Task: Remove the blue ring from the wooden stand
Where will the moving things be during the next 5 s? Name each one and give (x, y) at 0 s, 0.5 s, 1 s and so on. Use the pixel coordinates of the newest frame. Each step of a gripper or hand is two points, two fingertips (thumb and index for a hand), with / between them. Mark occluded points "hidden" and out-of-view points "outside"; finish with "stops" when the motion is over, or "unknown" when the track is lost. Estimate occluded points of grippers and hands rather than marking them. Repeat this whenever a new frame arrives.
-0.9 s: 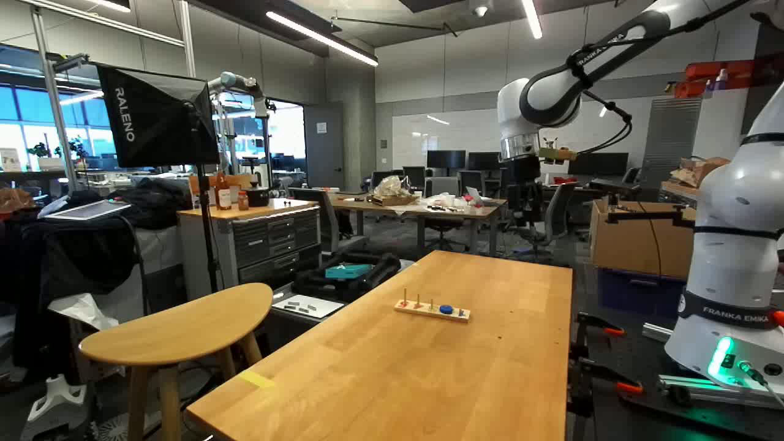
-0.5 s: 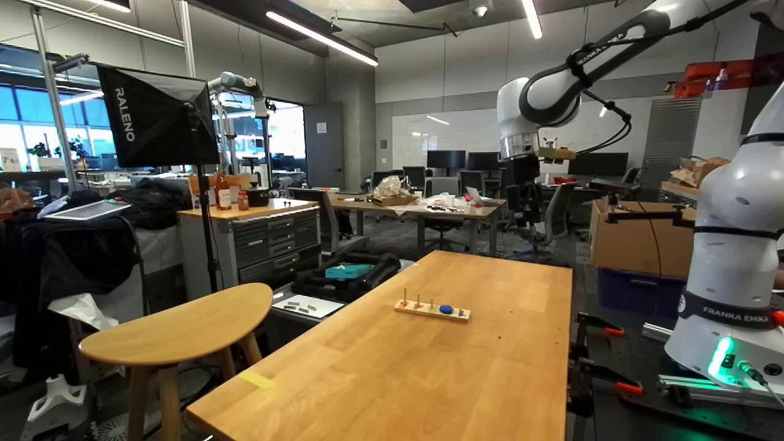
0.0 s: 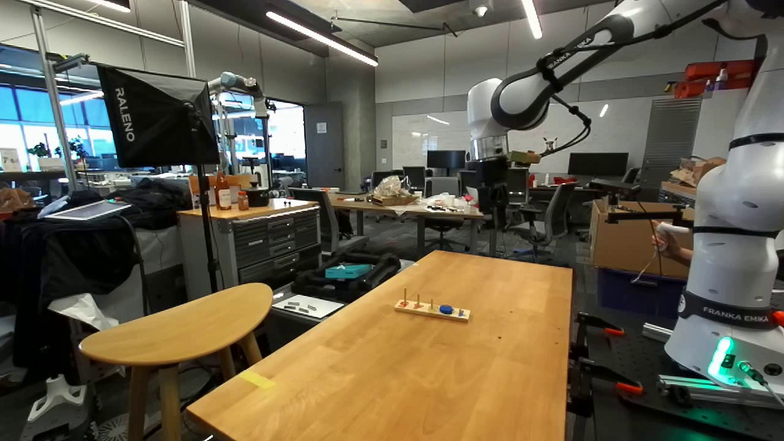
blue ring: (446, 309) (446, 309) (446, 309) (446, 309) (446, 309) (446, 309) (444, 308) (441, 306) (438, 305) (440, 295) (443, 284)
human hand: (662, 229)/(653, 239) (658, 254)/(648, 254) (654, 259)/(645, 263) (651, 263)/(641, 271) (652, 267)/(641, 275) (647, 272)/(636, 280) (647, 266)/(636, 272) (649, 257)/(638, 262) (650, 247)/(640, 252) (649, 262)/(640, 268) (648, 281)/(638, 287)
gripper: (504, 222)/(493, 229) (467, 244)/(459, 254) (461, 271)/(456, 284) (452, 285)/(447, 299) (449, 293)/(445, 308) (451, 300)/(447, 315) (448, 305)/(444, 316) (446, 308)/(444, 315) (441, 306)/(438, 312) (429, 279)/(424, 284) (444, 279)/(440, 284)

